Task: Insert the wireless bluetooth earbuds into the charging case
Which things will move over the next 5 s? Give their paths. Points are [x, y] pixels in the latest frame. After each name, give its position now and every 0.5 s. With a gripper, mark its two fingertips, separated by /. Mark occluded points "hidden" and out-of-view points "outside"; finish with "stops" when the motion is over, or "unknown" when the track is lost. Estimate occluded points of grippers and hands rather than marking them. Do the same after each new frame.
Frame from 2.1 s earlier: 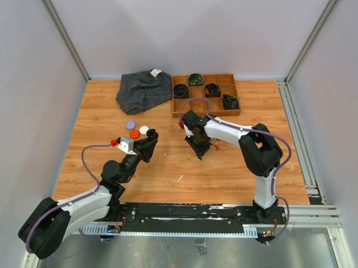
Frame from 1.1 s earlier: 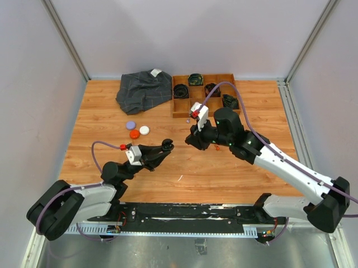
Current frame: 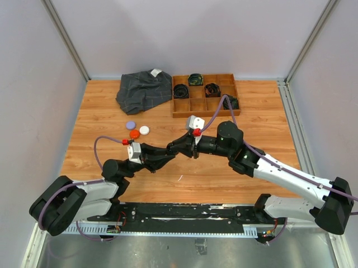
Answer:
black charging case: [172, 149] [171, 148] [170, 148] [169, 147] [169, 147] [171, 149] [173, 152] [174, 155] [176, 151] [176, 155] [181, 160]
robot's left gripper: [173, 151]/[175, 155] [173, 150]/[174, 154] [172, 150]/[173, 154] [172, 149]/[173, 153] [171, 149]/[172, 153] [172, 151]/[173, 155] [172, 153]/[173, 158] [174, 157]/[175, 162] [175, 149]/[177, 153] [175, 150]/[177, 152] [182, 167]/[185, 167]
robot's right gripper: [171, 147]/[172, 143] [170, 148]/[171, 145] [169, 149]/[170, 145] [168, 150]/[169, 145] [168, 154]/[169, 145] [170, 158]/[172, 148] [175, 163]/[178, 148] [173, 167]/[175, 147] [174, 166]/[175, 147] [184, 157]/[193, 141] [195, 151]/[210, 138]

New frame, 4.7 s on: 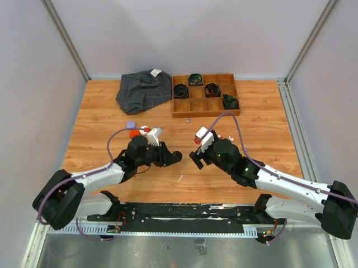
black charging case: [177, 156] [185, 164] stops
robot's left gripper: [176, 159]/[179, 160] [184, 168]/[188, 167] [172, 165]/[182, 164] [135, 143]/[153, 139] [121, 136]/[138, 128] [125, 136]/[140, 126] [127, 137]/[139, 127] [127, 139]/[136, 132] [128, 140]/[137, 134] [126, 139]/[135, 134] [133, 147]/[142, 143]
robot's right gripper: [191, 154]/[204, 140] [196, 150]/[211, 138] [196, 149]/[211, 137] [196, 149]/[212, 137] [196, 150]/[212, 137] [196, 149]/[212, 137] [196, 150]/[212, 137] [196, 150]/[212, 137] [196, 150]/[212, 137] [196, 151]/[212, 138] [193, 152]/[209, 139]

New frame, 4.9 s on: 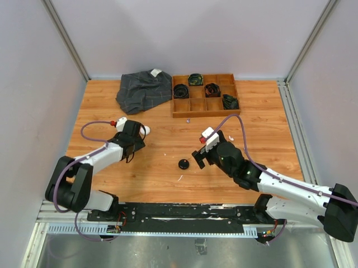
orange charging case: hidden [151, 142] [162, 143] [170, 147] [172, 149] [173, 150] [178, 149] [180, 153] [180, 156] [181, 159] [181, 160]
robot's left gripper: [131, 148]/[140, 143] [146, 144]/[156, 143] [158, 142]/[168, 145] [167, 145]/[176, 152] [170, 146]/[177, 154] [171, 146]/[180, 158] [173, 148]/[181, 166] [177, 150]/[182, 168] [182, 157]/[182, 168] [183, 160]/[183, 167] [184, 162]/[184, 165]
robot's right gripper: [194, 153]/[210, 139] [191, 150]/[206, 136] [183, 148]/[196, 134] [175, 148]/[184, 139] [172, 150]/[176, 146] [172, 151]/[174, 149] [180, 149]/[181, 146] [181, 154]/[182, 151] [182, 157]/[182, 154] [183, 160]/[182, 156] [184, 161]/[184, 157]

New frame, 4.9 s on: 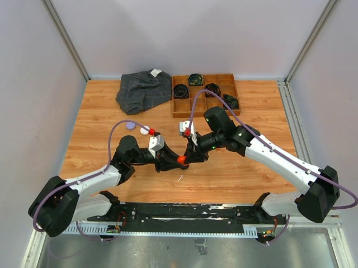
orange charging case: [182, 160] [178, 158] [174, 155] [174, 156] [175, 157] [171, 151] [167, 147] [163, 144] [164, 145] [167, 150] [168, 153]
robot's left gripper: [184, 162]/[184, 166] [179, 158]/[179, 162] [176, 155]/[177, 159] [175, 156]/[176, 160] [176, 159]/[177, 163] [172, 153]/[173, 157] [170, 151]/[172, 154] [164, 146]/[166, 148] [165, 146]/[166, 149] [169, 154]/[170, 156] [170, 156]/[171, 159]
robot's right gripper: [184, 161]/[184, 158] [183, 157]/[183, 147] [178, 161]/[179, 145] [177, 158]/[178, 142] [178, 152]/[182, 136] [183, 147]/[191, 131] [196, 140]/[208, 129] [207, 138]/[219, 133] [213, 145]/[223, 141] [209, 147]/[219, 144] [206, 148]/[215, 145]

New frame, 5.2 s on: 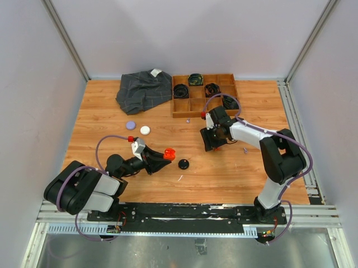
orange charging case: [169, 154] [169, 155] [169, 154] [169, 154] [169, 154] [169, 153] [169, 152] [168, 150] [167, 148] [166, 146] [165, 145]
robot's left gripper: [170, 157]/[171, 160] [170, 158]/[171, 161] [170, 157]/[171, 160] [170, 157]/[171, 160] [170, 158]/[171, 161] [169, 155]/[170, 158] [169, 153]/[170, 156] [169, 152]/[171, 155] [168, 149]/[170, 153] [167, 148]/[169, 151] [166, 146]/[168, 150]
robot's right gripper: [206, 150]/[214, 147] [208, 150]/[217, 147] [212, 148]/[220, 144] [217, 150]/[224, 147] [218, 150]/[222, 148] [216, 150]/[218, 148] [199, 137]/[201, 135] [186, 134]/[188, 133] [174, 142]/[176, 140] [169, 144]/[171, 142] [165, 147]/[167, 145]

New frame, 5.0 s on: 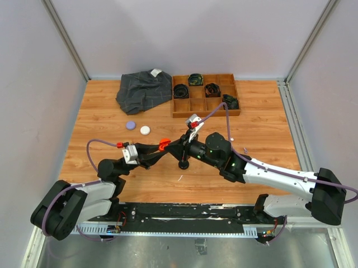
robot's right gripper: [165, 147]/[167, 145] [166, 143]/[168, 141] [164, 145]/[166, 144] [165, 145]/[167, 143] [165, 146]/[170, 142] [169, 144]/[178, 137] [199, 133]/[210, 129] [215, 135]/[226, 133] [212, 132]/[222, 130] [212, 138]/[222, 137] [211, 143]/[219, 142]

